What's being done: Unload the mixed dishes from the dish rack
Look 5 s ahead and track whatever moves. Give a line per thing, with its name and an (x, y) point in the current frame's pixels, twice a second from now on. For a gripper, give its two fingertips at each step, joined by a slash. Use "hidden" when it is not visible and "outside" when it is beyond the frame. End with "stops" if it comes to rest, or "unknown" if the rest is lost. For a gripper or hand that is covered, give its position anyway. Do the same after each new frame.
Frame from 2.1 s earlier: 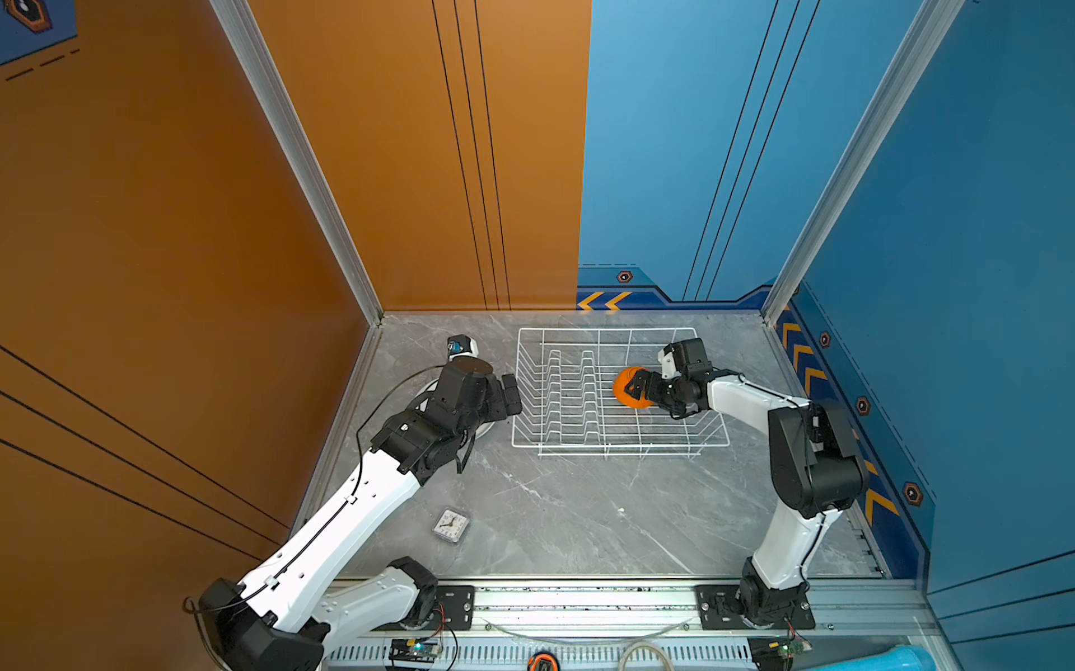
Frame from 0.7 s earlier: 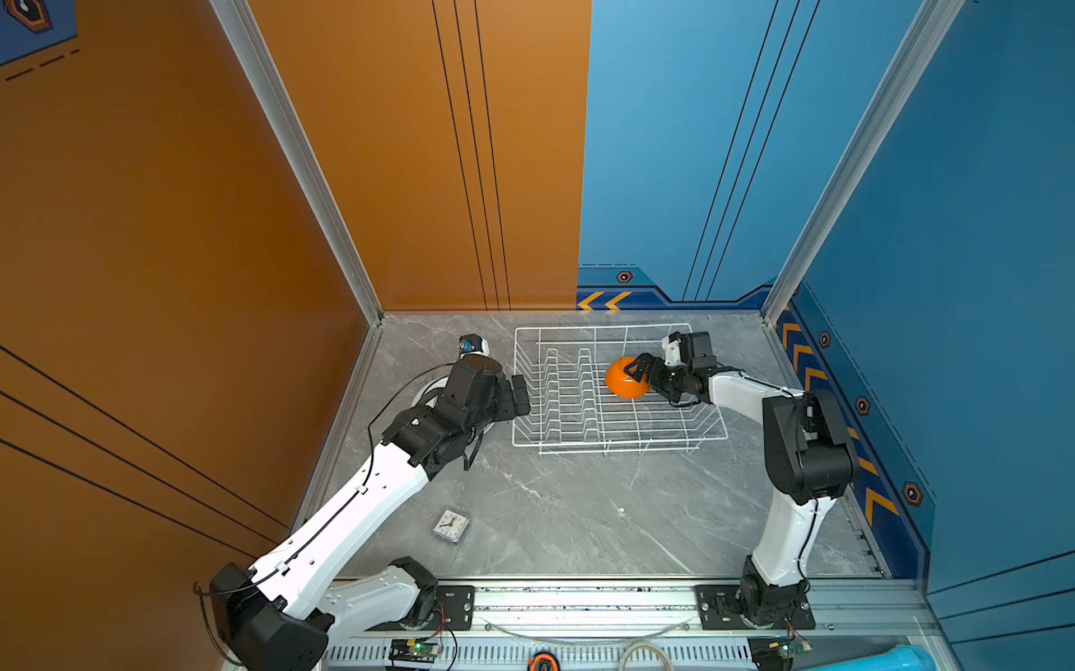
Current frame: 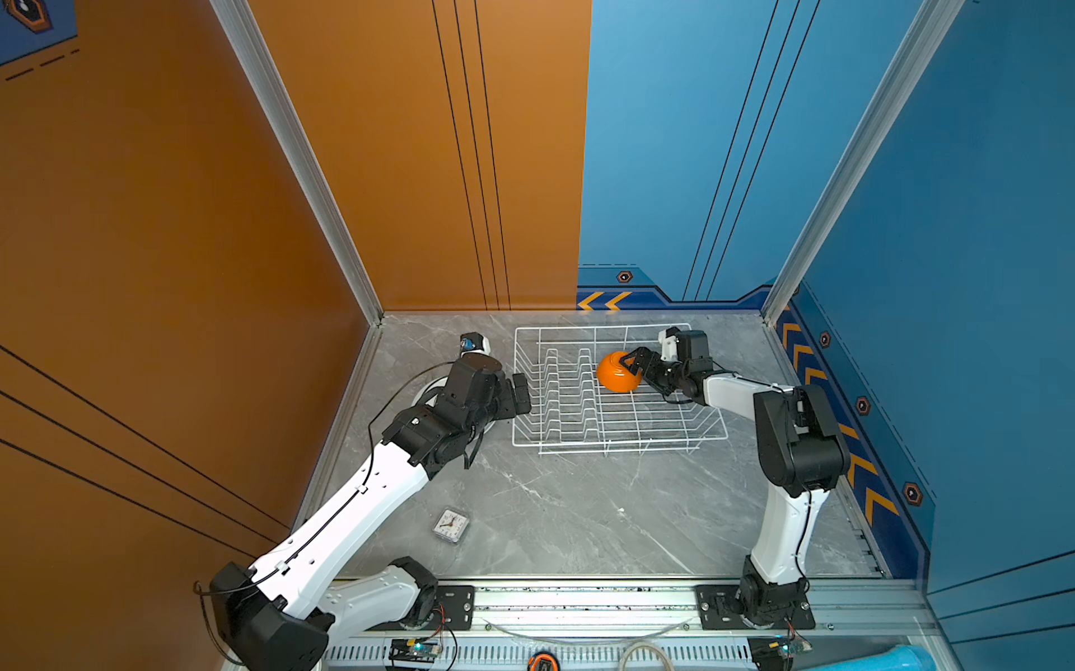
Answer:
orange bowl with white interior: (618, 372) (615, 371) (611, 369) (604, 367) (603, 364) (602, 363) (600, 350) (606, 332) (598, 318) (587, 310) (584, 304)
robot's left gripper: (482, 388)/(525, 381) (481, 389)/(525, 382) (483, 390)/(526, 383) (483, 394)/(525, 387) (480, 397)/(522, 389) (479, 398)/(521, 390) (486, 393)/(526, 385) (523, 357)/(554, 342) (558, 336)/(571, 323) (568, 315)/(575, 306) (574, 302)/(577, 296)
robot's right gripper: (621, 360)/(643, 376) (619, 358)/(640, 373) (610, 357)/(632, 369) (603, 357)/(621, 369) (604, 351)/(618, 360) (601, 351)/(616, 359) (601, 336)/(616, 345) (612, 318)/(623, 332) (609, 305)/(614, 321) (599, 301)/(599, 318) (601, 293)/(597, 312)

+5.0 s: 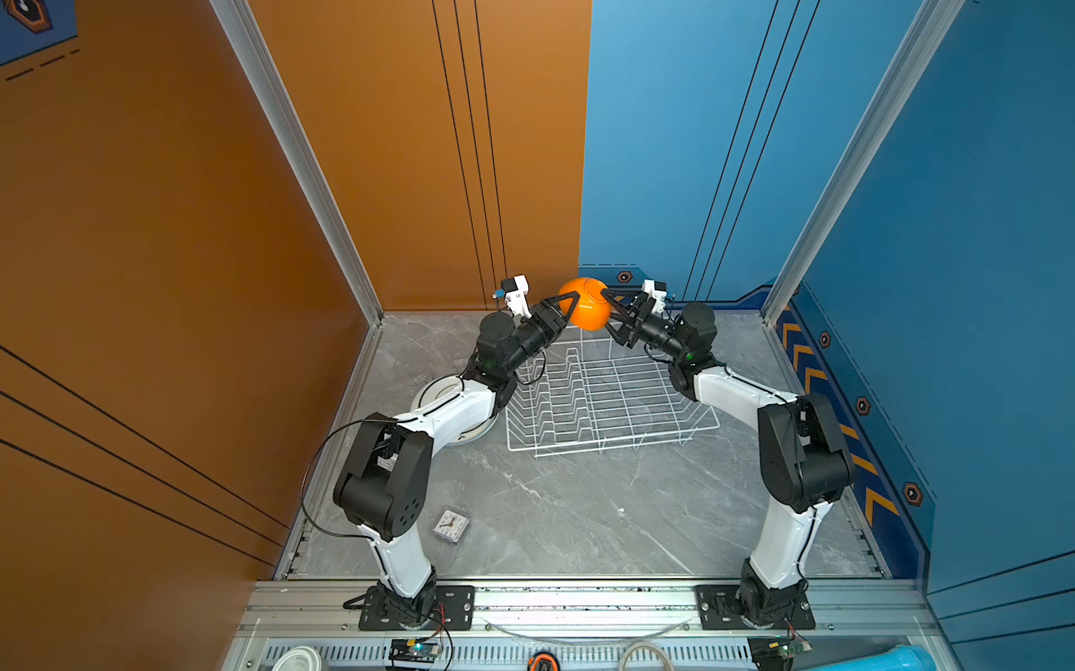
orange bowl with white interior: (584, 304) (586, 302) (584, 311) (583, 314) (559, 327) (534, 342) hidden hidden (396, 458) stops
robot's left gripper: (574, 302)/(577, 296) (576, 298)/(578, 293) (591, 303)/(592, 302) (591, 303)/(591, 302) (585, 317)/(586, 317) (554, 336)/(556, 335) (460, 377)/(462, 376) (427, 428)/(429, 427) (420, 442)/(422, 441) (414, 441)/(429, 435) (405, 432)/(447, 417)
robot's right gripper: (601, 293)/(597, 312) (604, 292)/(597, 311) (601, 296)/(594, 320) (600, 297)/(594, 319) (594, 306)/(591, 330) (602, 321)/(614, 340) (623, 352)/(647, 366) (658, 375)/(686, 389) (686, 389)/(720, 405) (679, 397)/(712, 414) (662, 406)/(694, 421)

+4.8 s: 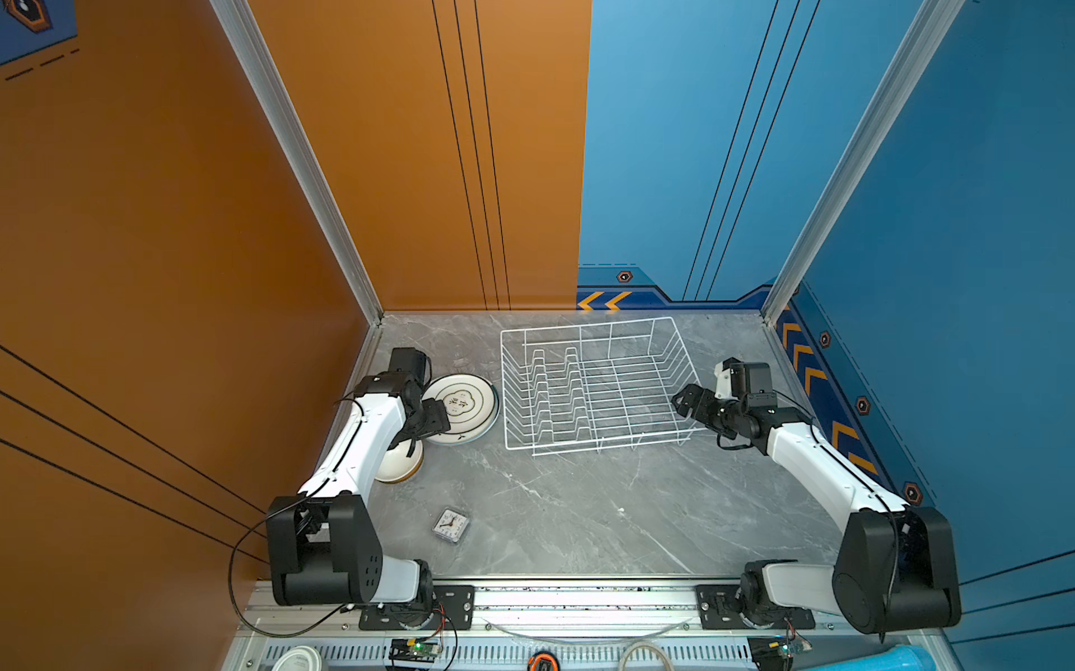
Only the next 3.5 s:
robot's left gripper: (403, 437)/(440, 423) (410, 422)/(452, 408) (422, 405)/(464, 393) (413, 400)/(454, 389) (404, 397)/(445, 388) (413, 403)/(452, 396) stops
robot's right gripper: (673, 400)/(704, 416) (654, 412)/(684, 426) (679, 402)/(715, 418) (725, 385)/(765, 405) (732, 393)/(776, 411) (717, 395)/(761, 409) stops

